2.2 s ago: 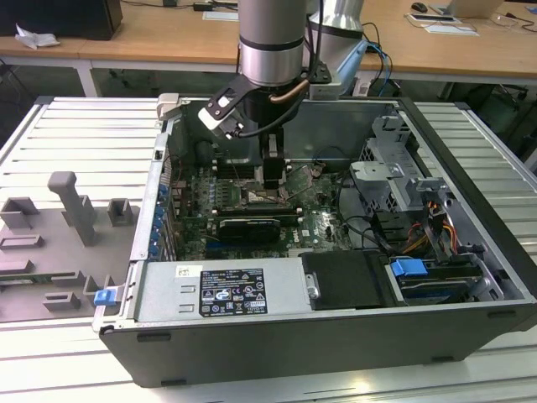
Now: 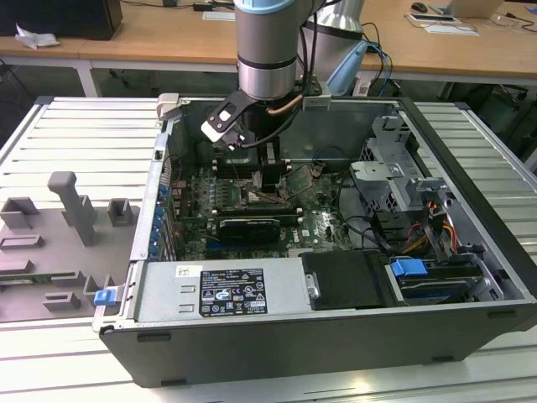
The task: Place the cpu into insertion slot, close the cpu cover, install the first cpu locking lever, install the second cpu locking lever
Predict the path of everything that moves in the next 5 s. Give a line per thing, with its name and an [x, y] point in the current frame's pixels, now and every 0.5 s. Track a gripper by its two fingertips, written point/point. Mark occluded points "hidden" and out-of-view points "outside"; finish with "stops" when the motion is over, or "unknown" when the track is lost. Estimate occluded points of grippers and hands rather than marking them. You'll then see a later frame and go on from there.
square silver CPU: [268, 181] [266, 182] [264, 184] [263, 185] [263, 186] [262, 187] stops
gripper: [268, 192]/[266, 175] [266, 194]/[263, 176] [265, 195]/[262, 177] [264, 196]/[262, 178] [263, 197]/[261, 180] [263, 198]/[260, 181] [262, 199]/[260, 182] stops

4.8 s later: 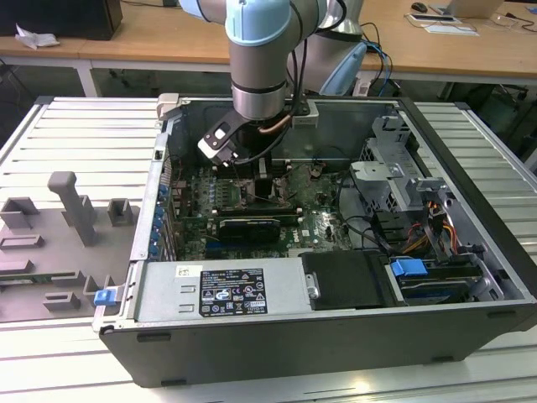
gripper: [262, 202]/[260, 185] [262, 203]/[260, 186] [262, 204]/[260, 184] [262, 203]/[260, 183] [262, 203]/[260, 183] [262, 201]/[260, 181] [263, 199]/[260, 179] [262, 194]/[261, 184] [262, 189]/[262, 189] stops

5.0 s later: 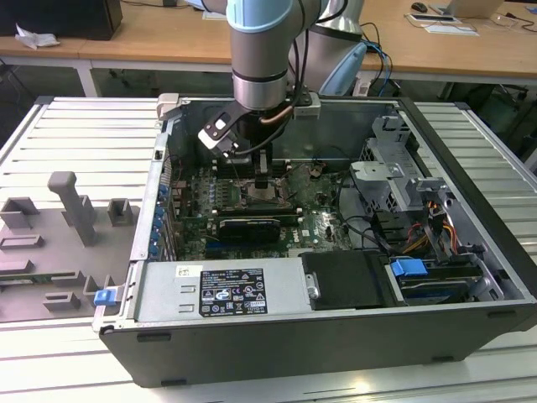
gripper: [262, 187]/[262, 187] [262, 186]/[262, 186] [262, 184]/[262, 183] [263, 182]/[263, 182] [266, 182]/[266, 181] [266, 179]/[266, 179] [267, 174]/[267, 174] [274, 173]/[274, 173] [278, 171]/[278, 171] [287, 171]/[287, 170] [294, 169]/[294, 169]

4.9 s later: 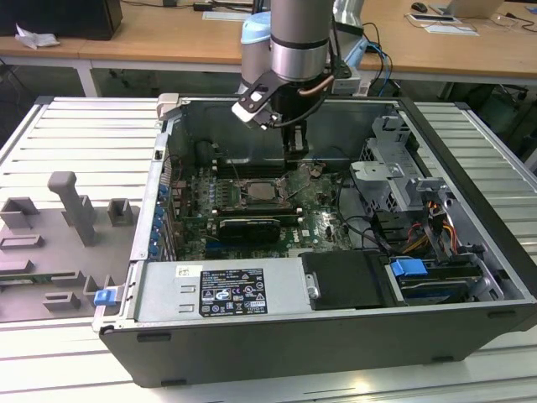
metal CPU socket cover: [296, 182] [296, 182] [296, 182] [296, 182] [295, 181] [295, 181] [294, 181] [291, 179] [287, 178] [284, 177] [280, 177]
gripper: [292, 169]/[292, 169] [304, 169]/[304, 169] [310, 169]/[310, 169] [316, 170]/[316, 169] [320, 172]/[320, 172] [317, 175]/[317, 175] [312, 175]/[311, 175] [306, 176]/[306, 175] [298, 176]/[298, 176] [294, 176]/[294, 176] [291, 177]/[291, 176]

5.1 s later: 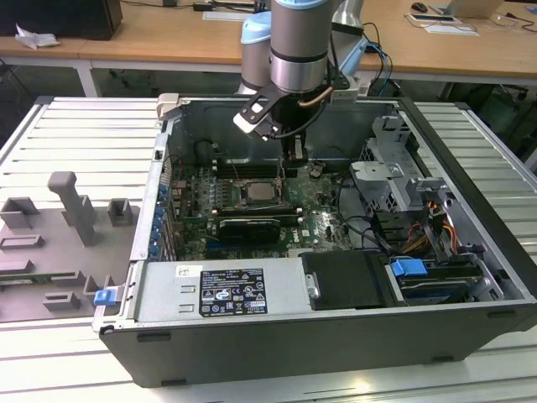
metal CPU socket cover: [279, 177] [263, 189] stops
gripper: [290, 177]/[290, 176] [286, 177]/[286, 177] [283, 177]/[283, 177] [280, 177]/[280, 177] [278, 178]/[278, 177] [274, 178]/[274, 178] [272, 178]/[272, 178] [271, 178]/[271, 178] [269, 179]/[269, 179] stops

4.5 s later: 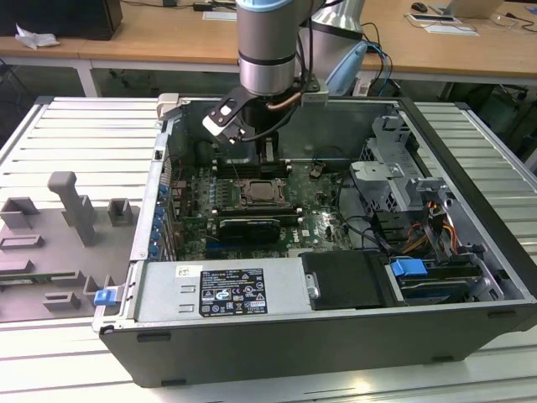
gripper: [266, 179]/[266, 179] [266, 177]/[266, 177] [266, 176]/[266, 176] [266, 172]/[266, 172] [266, 165]/[266, 165] [266, 159]/[266, 159] stops

